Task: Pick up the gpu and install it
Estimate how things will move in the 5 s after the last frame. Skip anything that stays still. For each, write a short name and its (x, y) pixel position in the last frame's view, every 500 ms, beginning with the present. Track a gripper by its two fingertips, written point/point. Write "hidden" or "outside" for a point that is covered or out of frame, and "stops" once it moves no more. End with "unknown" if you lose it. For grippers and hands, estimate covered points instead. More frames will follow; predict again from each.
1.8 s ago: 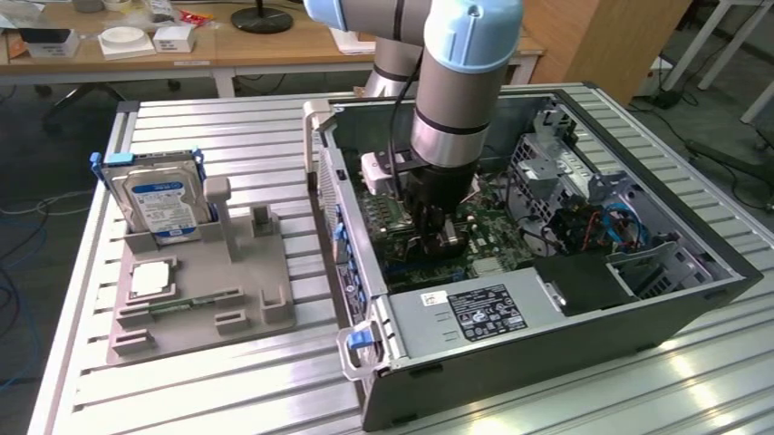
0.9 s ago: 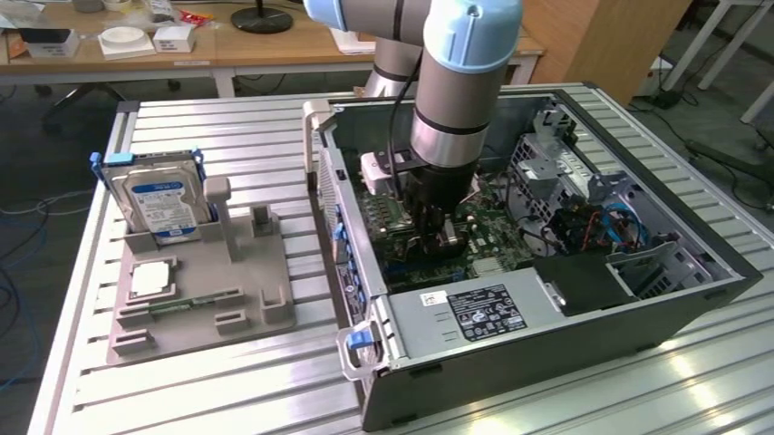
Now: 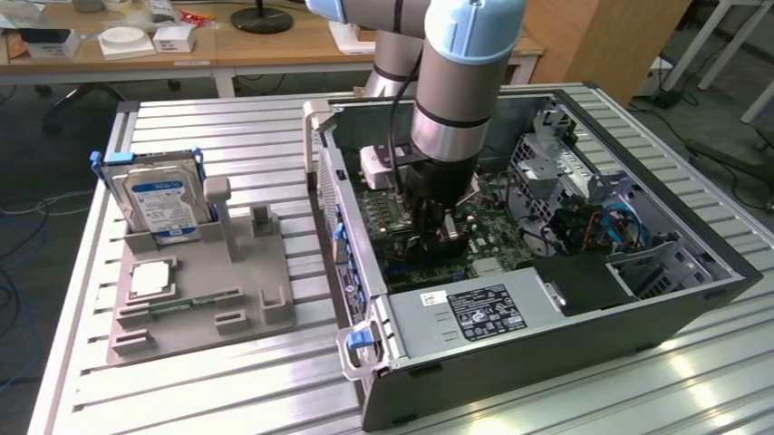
gripper: (418, 242)/(424, 256) (419, 238)/(425, 251) (420, 233)/(426, 247) (422, 226)/(429, 240) (423, 222)/(430, 235) (425, 226)/(428, 231) stops

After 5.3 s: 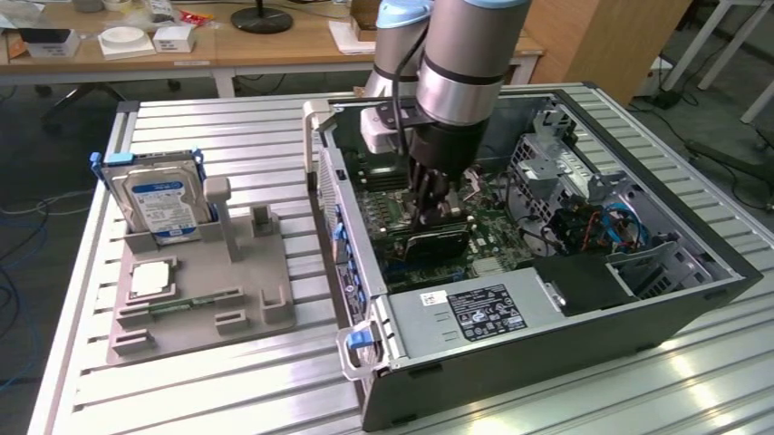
gripper: (420, 229)/(420, 230) (410, 231)/(410, 231) (402, 231)/(402, 231) (394, 230)/(394, 230) (390, 228)/(390, 228) (387, 226)/(387, 226) (381, 225)/(381, 225) (378, 227)/(378, 227) stops

